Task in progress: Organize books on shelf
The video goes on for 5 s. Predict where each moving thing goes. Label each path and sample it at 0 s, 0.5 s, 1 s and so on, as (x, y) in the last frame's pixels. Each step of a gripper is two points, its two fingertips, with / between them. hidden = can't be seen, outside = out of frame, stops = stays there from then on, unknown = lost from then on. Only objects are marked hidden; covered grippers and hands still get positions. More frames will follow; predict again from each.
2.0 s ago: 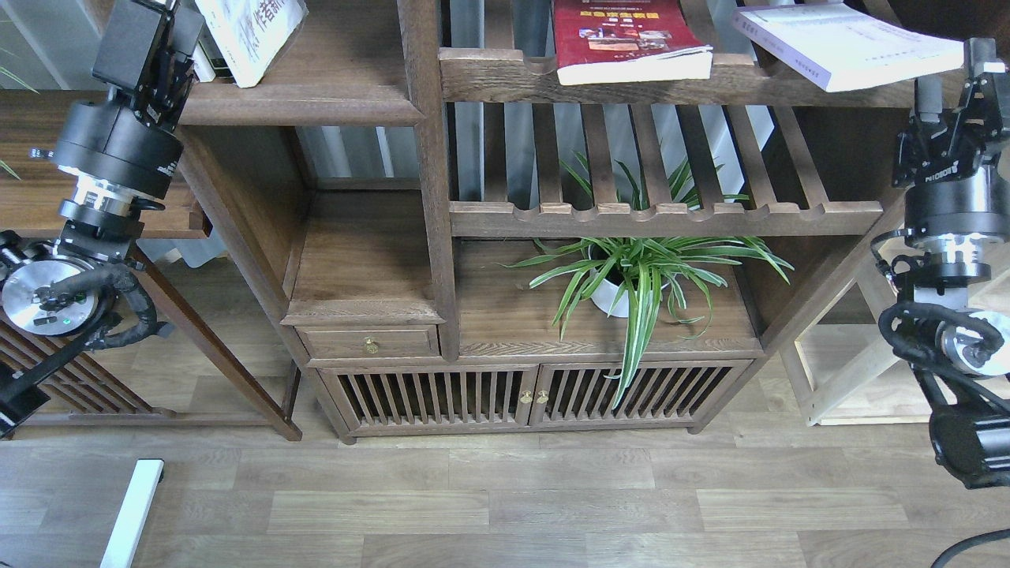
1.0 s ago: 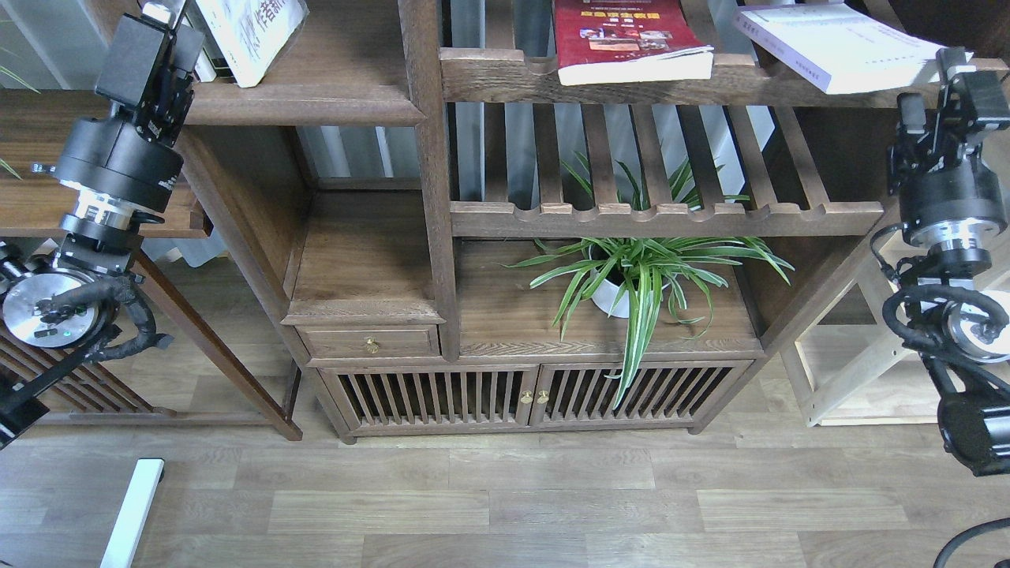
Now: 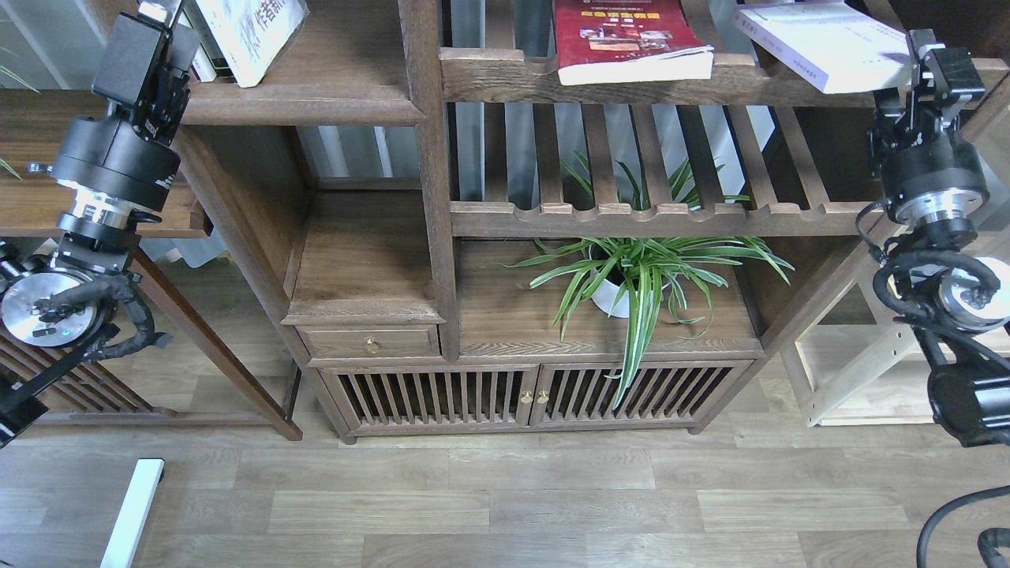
pale lavender book: (840, 43) (835, 41) (835, 41) (833, 40) (821, 34) (851, 26) (884, 30) (911, 57) (947, 110) (967, 120) (938, 203)
robot's left gripper: outside/(254, 36) outside/(255, 41) outside/(261, 51) (165, 1)/(267, 54) (166, 5)/(268, 57) (165, 4)/(267, 55) (172, 4)/(274, 58) (204, 6)/(303, 62) (239, 5)/(336, 61) (283, 32)/(373, 89) (331, 60)/(416, 118)
robot's right gripper: (920, 70)/(858, 74) (909, 60)/(848, 65) (902, 71)/(843, 76) (904, 51)/(844, 57) (856, 60)/(833, 62) (863, 41)/(860, 42) (925, 35)/(922, 35) (933, 99)/(930, 99) (982, 178)/(979, 178) outside (988, 238)/(986, 238)

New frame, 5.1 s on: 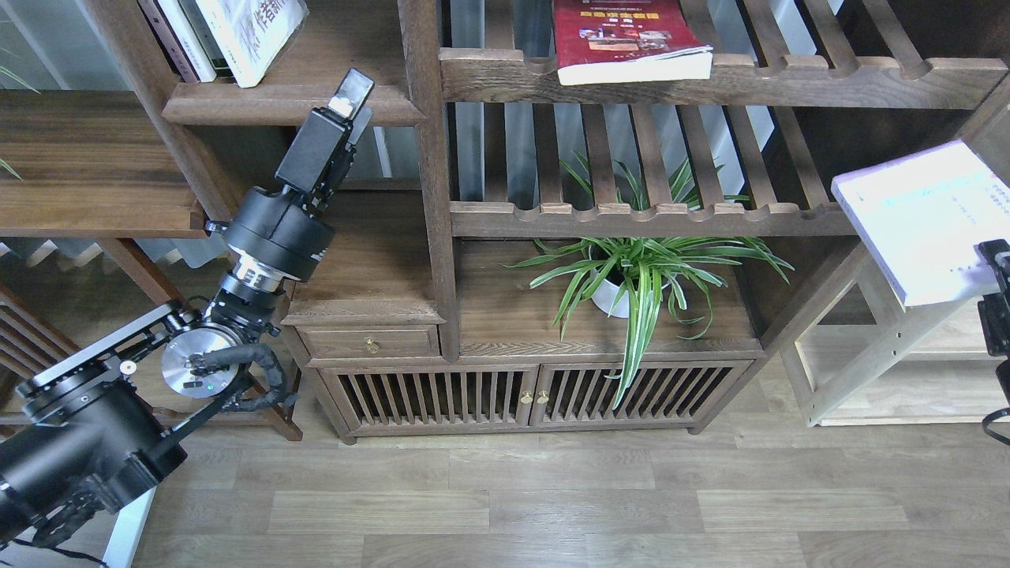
pale lavender book: (931, 222) (890, 247) (842, 243) (771, 228) (700, 205) (629, 182) (582, 203) (548, 214) (517, 208) (502, 221) (496, 229)
robot's left gripper: (339, 65)/(423, 123) (426, 141)/(495, 197) (483, 166)/(550, 211) (472, 179)/(536, 221) (490, 213)/(548, 259) (477, 209)/(536, 251) (467, 199)/(527, 239) (462, 197)/(521, 235) (474, 203)/(531, 242) (496, 204)/(550, 246) (507, 233)/(550, 268)
robot's right gripper: (986, 254)/(984, 255) (918, 281)/(916, 281) (876, 268)/(874, 269) (801, 261)/(800, 262) (761, 227)/(759, 227) (667, 197)/(665, 197) (624, 222)/(622, 223) (589, 232)/(587, 233) (559, 228)/(557, 229) (535, 253)/(533, 255) (533, 252)/(531, 254)

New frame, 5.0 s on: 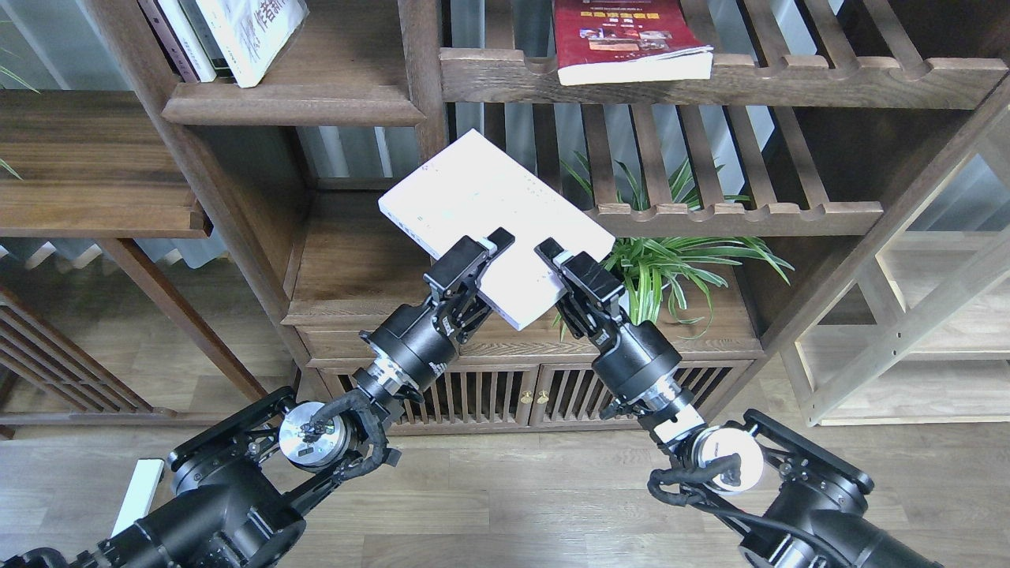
pale lavender book: (496, 229) (494, 225) (491, 224) (486, 231) (482, 237) (476, 242) (480, 258) (461, 247) (349, 194) (202, 107) (156, 73)
robot's left gripper: (506, 233)/(549, 268) (495, 227)/(535, 257) (511, 237)/(525, 247) (507, 250)/(507, 250) (504, 254)/(504, 254) (513, 260)/(513, 260) (504, 272)/(504, 272) (492, 276)/(492, 276) (397, 246)/(397, 246) (239, 139)/(239, 139) (189, 88)/(189, 88)
robot's right gripper: (533, 252)/(531, 254) (526, 250)/(524, 252) (521, 249)/(519, 250) (519, 243)/(508, 250) (537, 235)/(502, 259) (586, 193)/(538, 218) (619, 180)/(569, 203) (653, 169)/(602, 188) (683, 171)/(632, 191) (684, 153)/(632, 177) (660, 147)/(608, 171)

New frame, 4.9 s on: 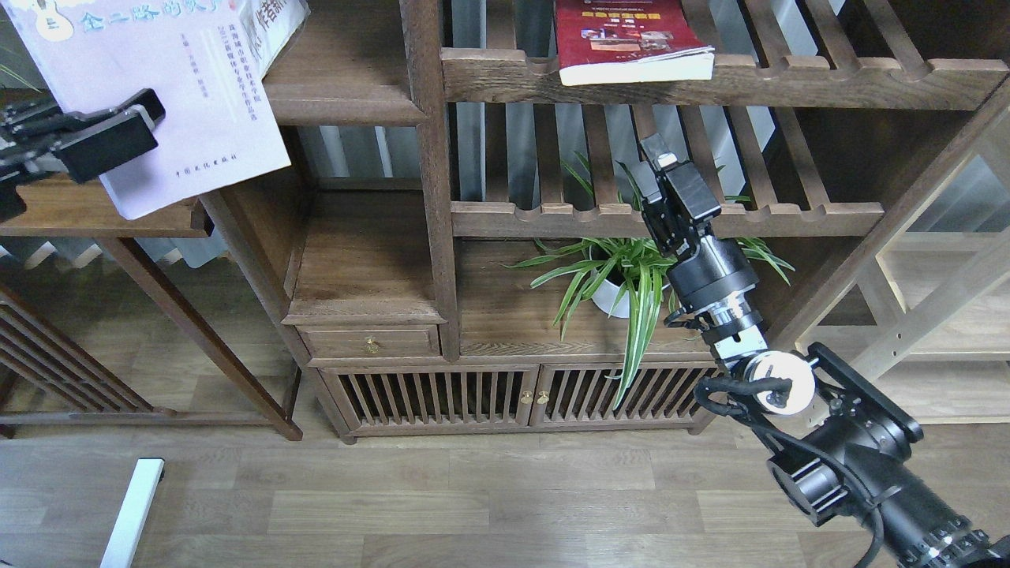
pale lavender book: (148, 76) (219, 47) (182, 29) (206, 12) (242, 9) (289, 6) (325, 2) (294, 3) (291, 2) stops
robot's left gripper: (184, 92)/(184, 92) (240, 67)/(240, 67) (196, 35)/(196, 35) outside outside outside outside outside outside outside outside
robot's right gripper: (662, 146)/(610, 170) (658, 148)/(606, 172) (653, 153)/(601, 176) (642, 156)/(591, 180) (641, 154)/(589, 178) (635, 153)/(583, 177) (620, 153)/(567, 176) (606, 149)/(553, 173) (609, 153)/(556, 177) (611, 174)/(559, 197) (612, 176)/(559, 199)

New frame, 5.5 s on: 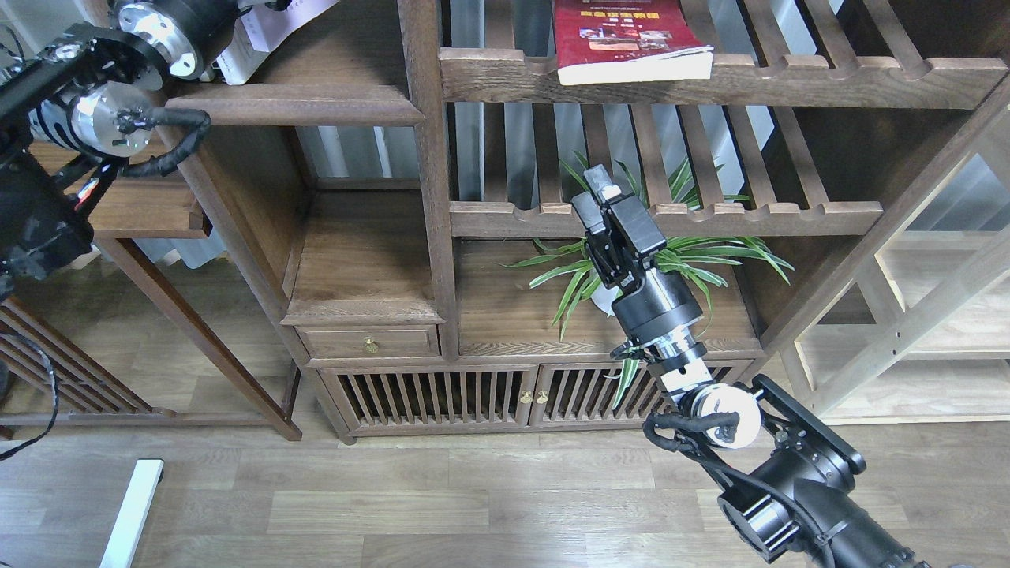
pale lavender book: (278, 3) (267, 6) (252, 12) (248, 20) (237, 23) (244, 23) (261, 21) stops
red book: (628, 32) (626, 31) (621, 30) (608, 29) (597, 28) (605, 29) (621, 31) stops
robot's left gripper: outside outside outside outside outside outside outside outside outside outside/(256, 35) (185, 115)/(268, 164)
robot's right gripper: (608, 176)/(556, 200) (605, 182)/(553, 206) (605, 188)/(554, 212) (604, 187)/(553, 213) (590, 190)/(540, 217) (573, 192)/(522, 220) (578, 194)/(528, 223) (593, 196)/(542, 226) (613, 199)/(563, 229) (629, 171)/(575, 194) (688, 104)/(629, 120)

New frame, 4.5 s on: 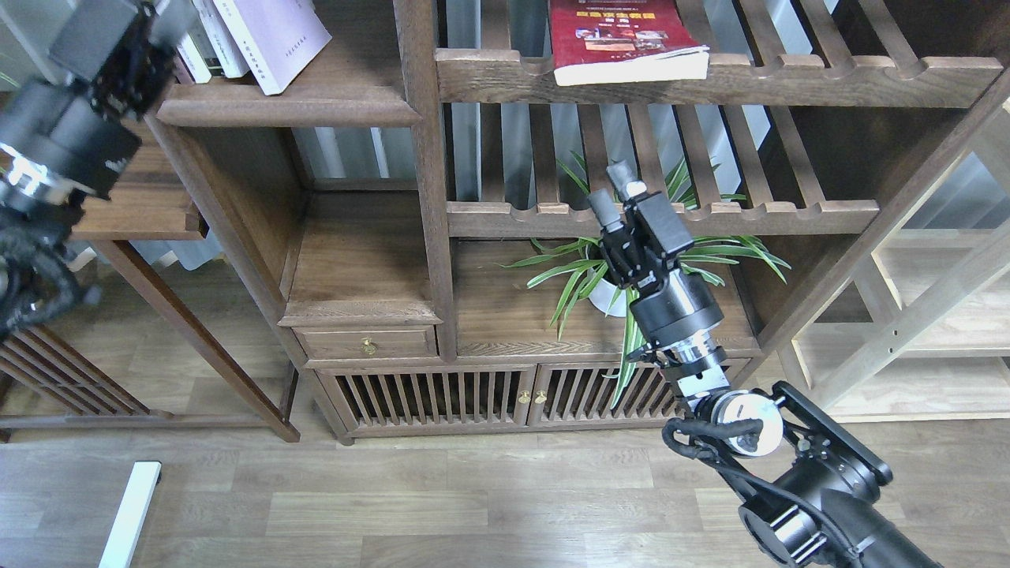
robot's left gripper: outside/(257, 38) (185, 118)/(269, 166) (195, 156)/(275, 200) (202, 173)/(278, 217) (198, 185)/(273, 227) stops
robot's right gripper: (630, 170)/(576, 192) (688, 103)/(628, 119) (674, 81)/(614, 96) (666, 64)/(607, 82) (660, 55)/(602, 72) (652, 45)/(594, 64) (649, 47)/(591, 67) (645, 51)/(589, 70) (646, 51)/(592, 69) (638, 50)/(608, 59) (634, 37)/(630, 38)

